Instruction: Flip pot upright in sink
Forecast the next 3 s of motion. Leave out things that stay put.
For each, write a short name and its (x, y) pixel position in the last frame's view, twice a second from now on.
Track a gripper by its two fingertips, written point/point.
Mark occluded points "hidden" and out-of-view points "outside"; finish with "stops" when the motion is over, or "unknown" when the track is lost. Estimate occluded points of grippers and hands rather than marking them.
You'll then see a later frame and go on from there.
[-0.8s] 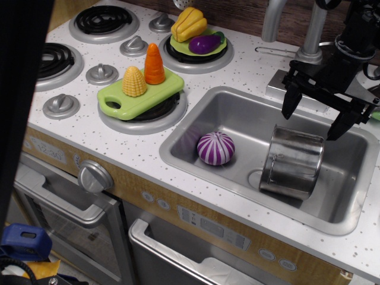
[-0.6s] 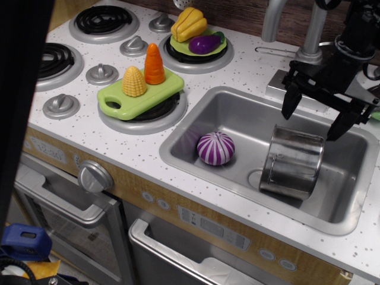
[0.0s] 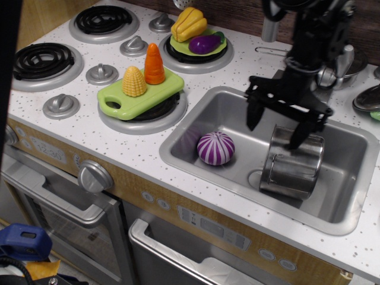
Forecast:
stainless steel pot: (292, 163) (290, 163) (281, 162) (273, 162) (264, 162) (260, 162) (271, 172)
black robot gripper: (251, 129)/(292, 148) (262, 148)/(304, 160) (267, 145)/(298, 153) (272, 142)/(291, 147) (278, 139)/(285, 140) (271, 135)/(279, 138) (293, 134)/(300, 139)

